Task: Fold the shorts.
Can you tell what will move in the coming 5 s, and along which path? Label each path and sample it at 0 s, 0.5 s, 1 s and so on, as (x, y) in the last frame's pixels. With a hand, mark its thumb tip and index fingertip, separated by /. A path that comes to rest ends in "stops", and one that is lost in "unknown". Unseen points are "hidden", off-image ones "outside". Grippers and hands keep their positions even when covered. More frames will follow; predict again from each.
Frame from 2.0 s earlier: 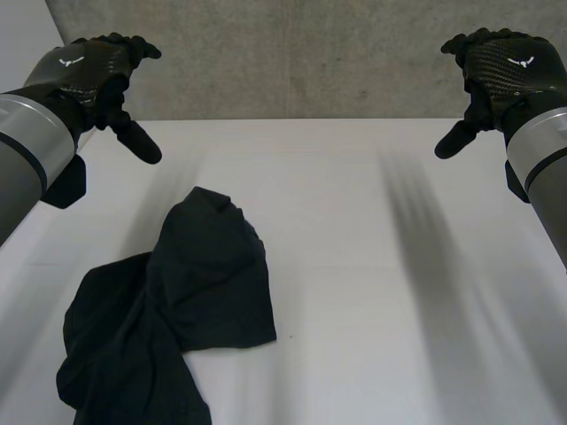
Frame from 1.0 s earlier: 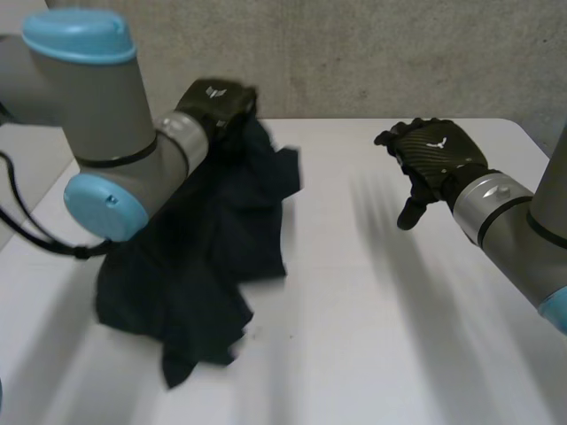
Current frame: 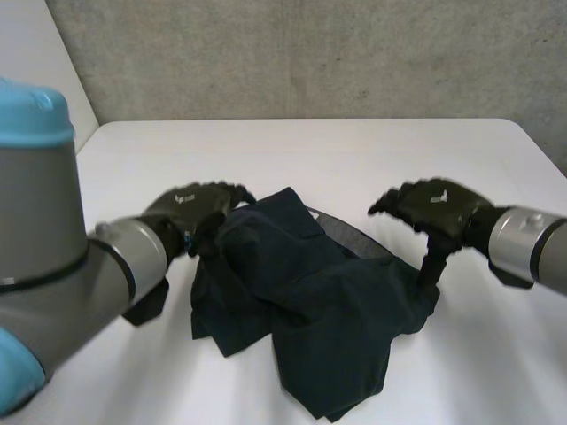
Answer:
dark green shorts: (310, 299) (306, 297) (260, 249) (248, 236) (258, 250) (270, 267) (280, 276) (284, 249) (288, 221) (286, 226) (283, 228)
left gloved robot hand: (213, 266)/(254, 201) (219, 252)/(234, 227) (211, 167)/(221, 151) (164, 238)/(161, 175) (165, 254)/(166, 196) (181, 246)/(190, 208) (193, 241)/(209, 219) (192, 249)/(207, 226) (190, 257)/(206, 232) (174, 261)/(188, 232) (156, 280)/(163, 258)
right gloved robot hand: (423, 289)/(369, 212) (394, 295)/(364, 257) (336, 261)/(314, 223) (323, 242)/(304, 201) (334, 235)/(314, 199) (348, 230)/(326, 201) (360, 229)/(337, 205) (364, 247)/(342, 218) (368, 264)/(346, 232) (368, 258)/(352, 225) (363, 260)/(347, 226)

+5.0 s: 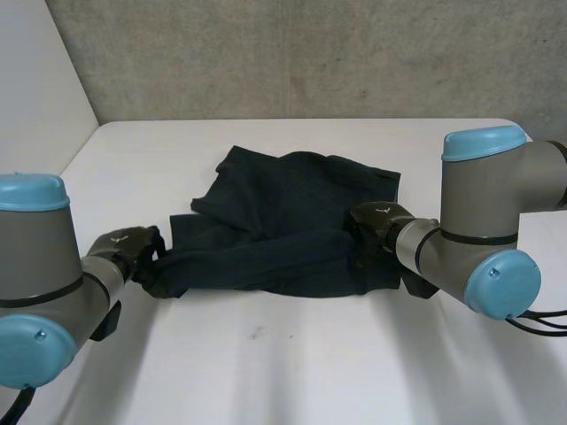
dark green shorts: (283, 228) (291, 230) (292, 230) (287, 226) (269, 170) (271, 210) (260, 118) (261, 188) (282, 241) (279, 243) (279, 245)
left gloved robot hand: (156, 280)/(163, 258) (167, 262)/(175, 236) (161, 243)/(169, 220) (157, 245)/(165, 223) (108, 153)/(119, 119) (130, 153)/(140, 126) outside (146, 173)/(153, 155) (165, 267)/(186, 222) (164, 308)/(192, 254) (152, 326)/(176, 272)
right gloved robot hand: (363, 260)/(347, 226) (391, 270)/(367, 217) (389, 311)/(370, 257) (382, 290)/(365, 251) (431, 152)/(409, 115) (423, 144)/(403, 114) outside (392, 190)/(373, 159) (381, 264)/(364, 230) (382, 267)/(368, 235) (381, 269)/(367, 236)

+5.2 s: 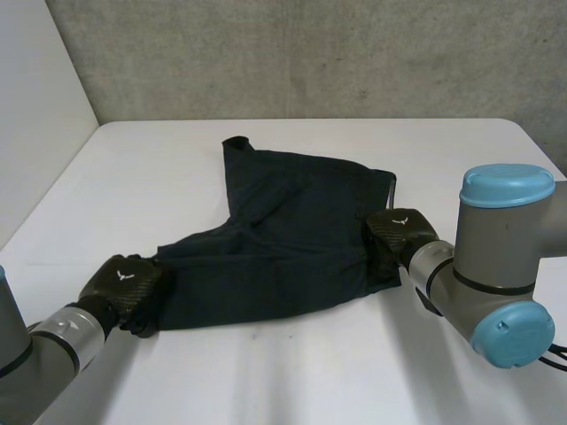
dark green shorts: (279, 245) (279, 245) (282, 239) (282, 243) (284, 200) (293, 138) (294, 197) (296, 268) (292, 300) stops
left gloved robot hand: (147, 333)/(170, 279) (150, 333)/(172, 282) (139, 303)/(159, 264) (129, 286)/(148, 255) (132, 196)/(149, 171) (156, 108)/(168, 89) (188, 236)/(198, 212) (169, 346)/(197, 283) (221, 277)/(257, 218) (276, 211)/(312, 172) (266, 210)/(292, 183)
right gloved robot hand: (381, 270)/(367, 236) (381, 271)/(366, 237) (391, 272)/(373, 240) (410, 269)/(386, 234) (429, 178)/(403, 141) (418, 102)/(403, 71) (396, 235)/(382, 204) (426, 321)/(405, 289) (436, 354)/(409, 318) (433, 352)/(404, 314) (432, 352)/(403, 313)

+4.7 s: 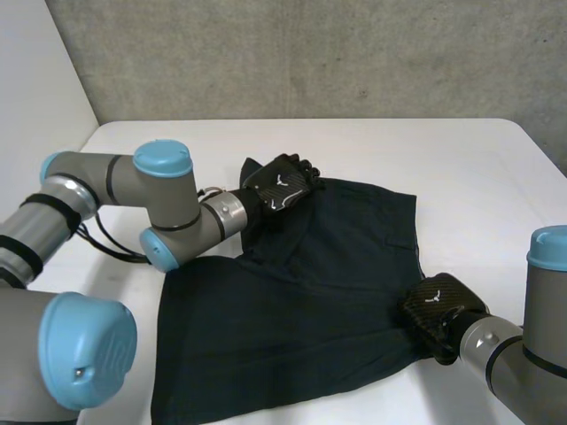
left gloved robot hand: (285, 218)/(322, 184) (254, 205)/(272, 182) (266, 210)/(294, 172) (289, 219)/(327, 167) (290, 213)/(331, 167) (286, 206)/(331, 163) (283, 203)/(329, 159) (281, 201)/(326, 158) (282, 207)/(324, 166) (286, 224)/(319, 193) (278, 211)/(299, 186)
right gloved robot hand: (432, 352)/(403, 313) (432, 352)/(403, 313) (431, 351)/(403, 312) (431, 350)/(403, 311) (430, 349)/(402, 308) (429, 347)/(401, 305) (427, 345)/(400, 303) (426, 342)/(399, 300) stops

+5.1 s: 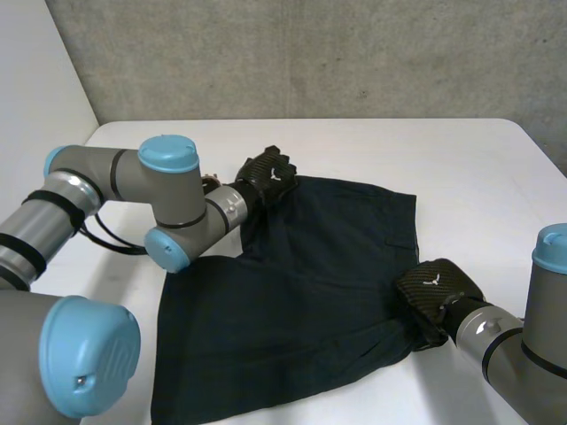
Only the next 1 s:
dark green shorts: (289, 300) (280, 291) (279, 290)
left gloved robot hand: (276, 208)/(295, 184) (193, 245)/(209, 228) (172, 243)/(196, 180)
right gloved robot hand: (425, 341)/(398, 297) (425, 341)/(397, 296) (425, 333)/(396, 285)

